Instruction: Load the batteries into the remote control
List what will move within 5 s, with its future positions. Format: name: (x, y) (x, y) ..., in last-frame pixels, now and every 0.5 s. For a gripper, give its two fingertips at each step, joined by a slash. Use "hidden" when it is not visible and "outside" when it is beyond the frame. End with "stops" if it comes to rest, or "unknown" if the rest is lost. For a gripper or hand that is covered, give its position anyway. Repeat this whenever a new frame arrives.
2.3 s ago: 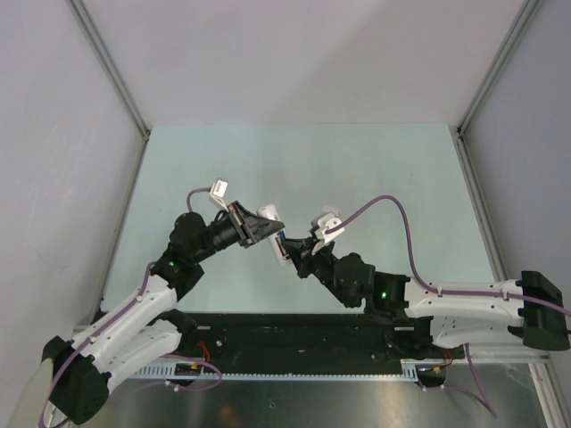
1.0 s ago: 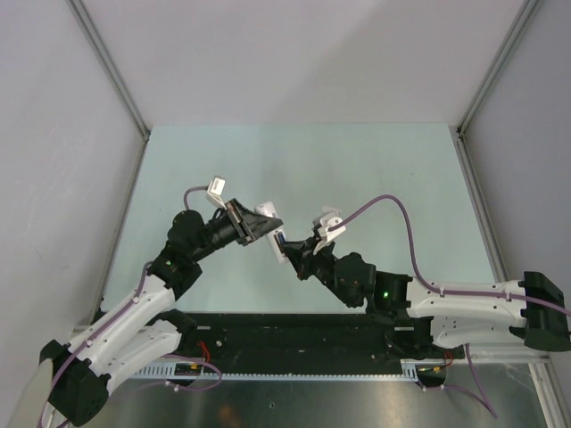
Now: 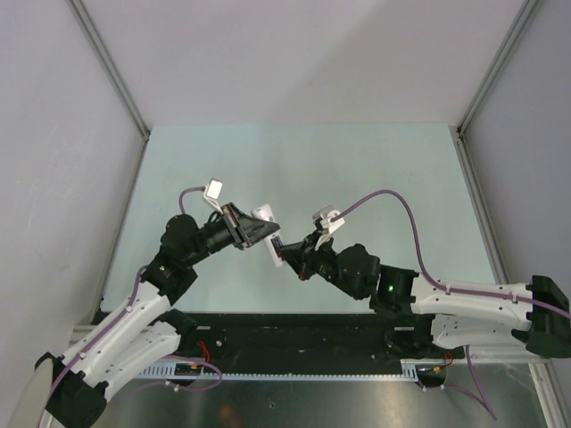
white remote control: (269, 235) (265, 236) (264, 236) (266, 236) (258, 243) (256, 246) stops
blue battery: (277, 244) (273, 246) (273, 247) (304, 230) hidden hidden hidden hidden hidden hidden hidden
robot's left gripper: (276, 224)/(277, 223) (272, 225)/(273, 225) (271, 224)/(272, 225) (269, 225)/(271, 225) (261, 232)/(262, 232) (260, 235)/(261, 236) stops
robot's right gripper: (281, 248)/(281, 248) (275, 251)/(275, 251) (277, 250)/(277, 250) (304, 235)/(304, 235) (324, 248)/(324, 248) (326, 259)/(326, 259) (316, 258)/(326, 253) (303, 260)/(314, 255) (302, 254)/(312, 248) (300, 261)/(309, 255) (305, 258)/(305, 258)

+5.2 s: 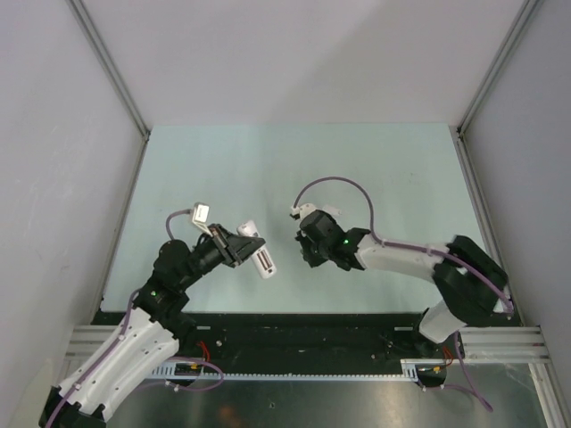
white remote control: (257, 250) (260, 244) (260, 245) (258, 246) (258, 247) (258, 249) (258, 249) (258, 248) (258, 246) (255, 239) (252, 234)
green battery: (306, 255) (286, 271) (272, 268) (269, 264) (267, 261) (267, 261) (266, 261) (266, 260) (265, 257) (263, 249) (260, 243)
robot's left gripper: (261, 238)/(262, 238) (263, 234)/(265, 234) (264, 234)/(265, 235) (264, 235)/(265, 236) (264, 237)/(265, 238) (265, 238)/(266, 239) (265, 239)/(266, 239) (266, 239)/(267, 239) (266, 235)/(267, 236) (262, 228)/(263, 229) (260, 221)/(260, 221)
robot's right gripper: (306, 257)/(306, 257) (289, 273)/(289, 273) (274, 273)/(274, 273) (268, 268)/(268, 268) (272, 261)/(272, 261) (271, 264)/(271, 264) (270, 266)/(270, 266) (269, 262)/(269, 262) (268, 258)/(268, 258) (266, 251)/(266, 251) (263, 245)/(263, 245)

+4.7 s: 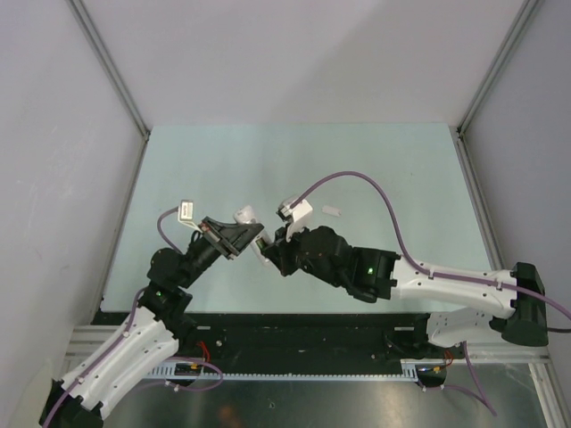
white remote control: (254, 236) (251, 232) (248, 229) (245, 226) (248, 229) (252, 233) (252, 239) (251, 248) (251, 255) (249, 259) (249, 261)
green battery: (261, 246) (258, 240) (256, 238) (253, 235) (274, 268) (302, 322) (313, 338) (317, 326) (319, 316) hidden hidden
robot's left gripper: (261, 224)/(262, 224) (257, 218)/(258, 218) (255, 215)/(255, 215) (252, 211)/(252, 211) (253, 211)/(253, 211) (259, 217)/(260, 217) (266, 227)/(266, 227) (258, 235)/(258, 234) (255, 241)/(256, 240) (253, 244)/(253, 244) (253, 246)/(254, 246)
robot's right gripper: (264, 248)/(264, 248) (261, 242)/(261, 242) (258, 240)/(258, 240) (254, 237)/(254, 237) (253, 238)/(256, 237) (250, 238)/(255, 236) (268, 246)/(279, 241) (314, 286)/(325, 279) (312, 301)/(325, 295) (311, 317)/(327, 315) (310, 313)/(331, 310)

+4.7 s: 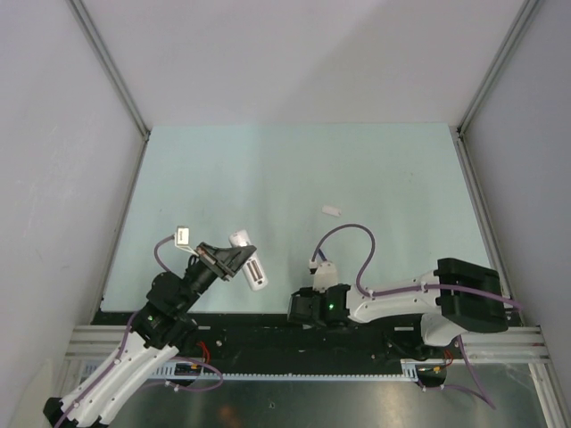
robot's right gripper: (310, 317)/(331, 314) (309, 313)/(330, 311) (306, 319)/(328, 317) (312, 317)/(325, 316) (300, 294)/(313, 289) (301, 256)/(313, 252) (297, 264)/(309, 263) (296, 271)/(306, 265) (293, 275)/(299, 265) stops

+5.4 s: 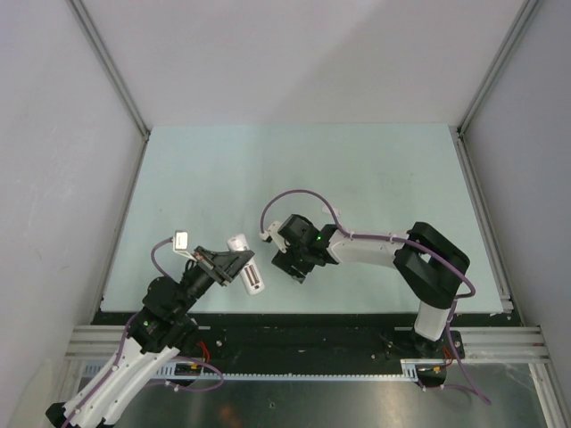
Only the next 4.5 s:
white remote control: (246, 264) (246, 264) (246, 264) (246, 266) (246, 267) (247, 267) (247, 268) (256, 258) (266, 245) (273, 237)
green battery: hidden (302, 268) (302, 268) hidden hidden hidden hidden hidden hidden (285, 267)
robot's left gripper: (250, 250)/(251, 250) (250, 250)/(251, 250) (250, 250)/(251, 250) (250, 251)/(251, 251) (251, 252)/(252, 252) (252, 254)/(253, 253) (252, 253)/(253, 253) (254, 254)/(255, 253) (275, 235)/(277, 235) (277, 220)/(278, 220)
robot's right gripper: (294, 276)/(304, 258) (289, 265)/(308, 242) (288, 249)/(314, 250) (293, 266)/(310, 271) (298, 267)/(308, 270) (297, 268)/(301, 269) (296, 269)/(296, 269) (307, 265)/(307, 265) (303, 271)/(303, 271) (280, 265)/(280, 265)

